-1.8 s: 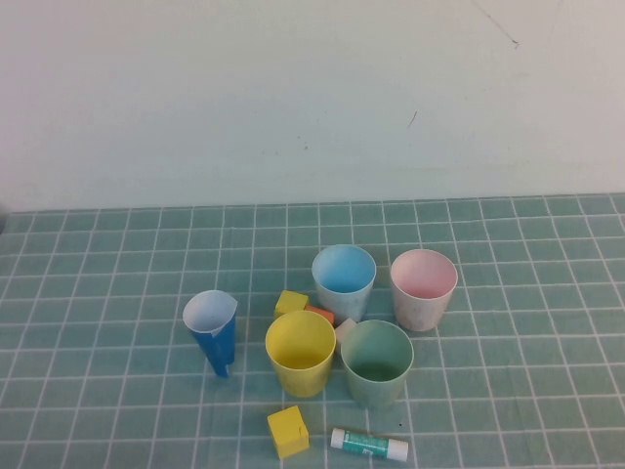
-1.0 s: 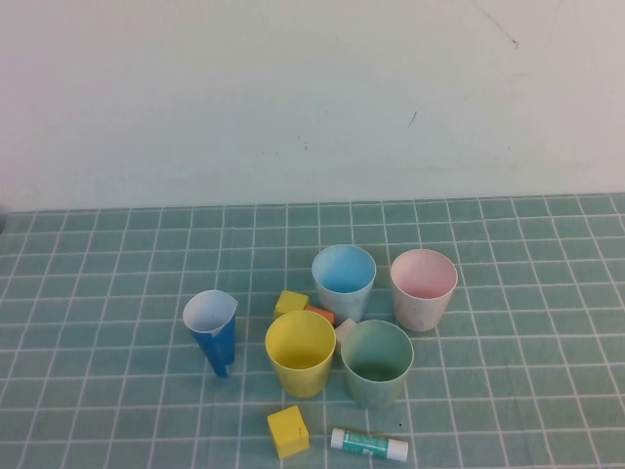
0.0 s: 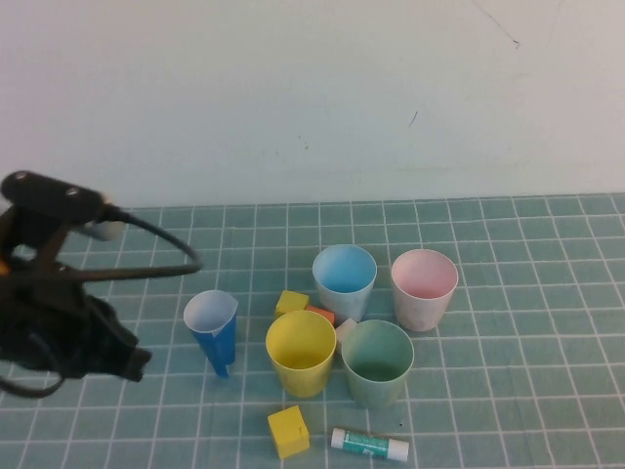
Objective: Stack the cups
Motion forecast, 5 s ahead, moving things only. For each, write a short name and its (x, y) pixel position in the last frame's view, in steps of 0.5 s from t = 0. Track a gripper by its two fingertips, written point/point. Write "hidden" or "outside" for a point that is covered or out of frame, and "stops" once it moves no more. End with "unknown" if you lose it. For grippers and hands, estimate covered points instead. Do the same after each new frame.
yellow cup: (301, 354) (301, 354) (301, 354) (301, 354) (311, 320) (340, 295) (377, 323) (377, 341) (377, 356) stops
light blue cup: (344, 282) (344, 282) (344, 282) (344, 282) (348, 277) (353, 271) hidden hidden (353, 271) stops
blue cone-shaped cup: (212, 331) (212, 331) (210, 331) (203, 329) (191, 333) (187, 337) (196, 336) stops
robot's left gripper: (146, 360)/(146, 360) (264, 321)/(265, 321) (278, 344)/(319, 364) (281, 343)/(322, 362) (305, 350)/(309, 352) (318, 248)/(319, 248) (378, 312)/(379, 313) (367, 334)/(375, 340) (343, 235)/(347, 237) (220, 313)/(220, 313) (102, 451)/(102, 451)
robot's right gripper: outside outside outside outside outside outside outside outside outside outside (528, 210)/(528, 210)

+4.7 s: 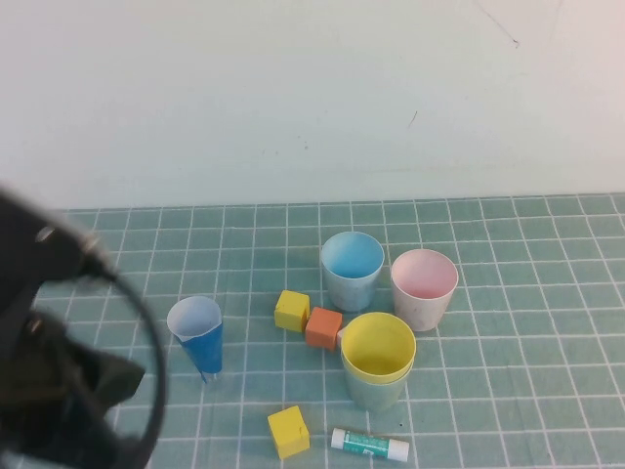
light blue cup: (353, 271) (353, 271) (348, 260) (343, 250) (339, 239) (398, 237) (425, 236) (426, 245) (425, 278) (438, 278) (419, 274)
robot's left gripper: (158, 380)/(158, 380) (101, 460)/(101, 460) (100, 461)/(100, 461) (100, 464)/(100, 464) outside (96, 461)/(96, 461) (96, 454)/(97, 454) (100, 438)/(100, 438) (100, 438)/(100, 438) (103, 441)/(103, 441) (103, 443)/(103, 443)
robot's right gripper: outside (460, 204)/(460, 204) (368, 225)/(390, 198) (359, 256)/(379, 233) (351, 212)/(352, 211) (422, 166)/(423, 165) (440, 206)/(441, 205) (442, 214)/(444, 213) (436, 240)/(459, 222) (452, 285)/(463, 277) (465, 200)/(466, 198)

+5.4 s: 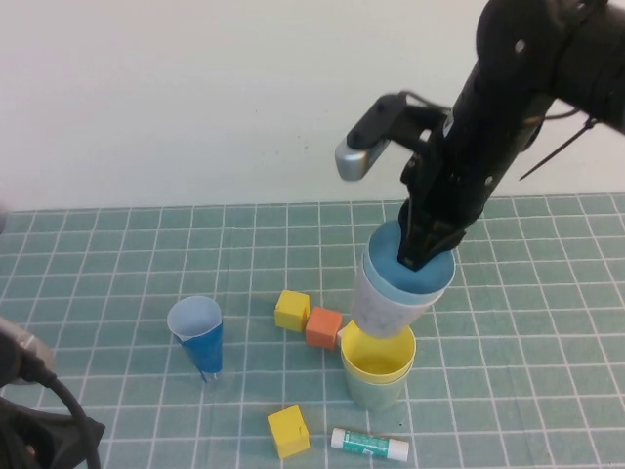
light blue cup: (403, 272) (379, 325) (375, 340) stops
pink cup: (397, 286) (378, 337) (375, 350) stops
robot's left gripper: (103, 442)/(103, 443) (103, 442)/(103, 442) (103, 443)/(103, 443) (99, 460)/(99, 460) (99, 462)/(99, 462) (98, 463)/(99, 463) (98, 463)/(99, 463) (98, 463)/(99, 463) (98, 463)/(99, 463) (95, 462)/(95, 462) outside
robot's right gripper: (410, 257)/(411, 254) (402, 294)/(408, 284) (375, 200)/(377, 197) (597, 203)/(597, 203) outside outside outside outside outside stops

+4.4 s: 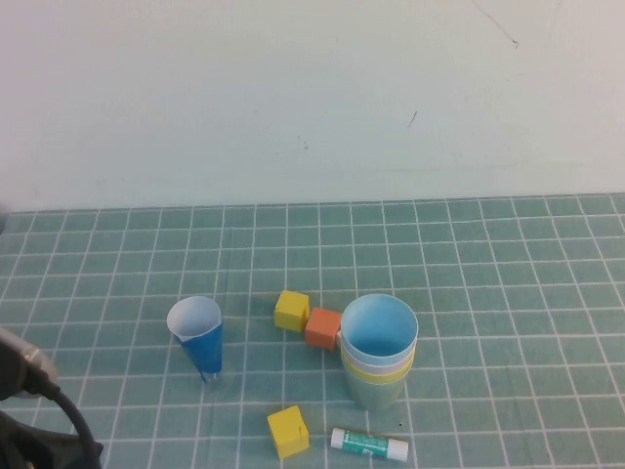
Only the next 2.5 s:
robot's left gripper: (98, 463)/(98, 463) (18, 448)/(18, 448) outside outside stops

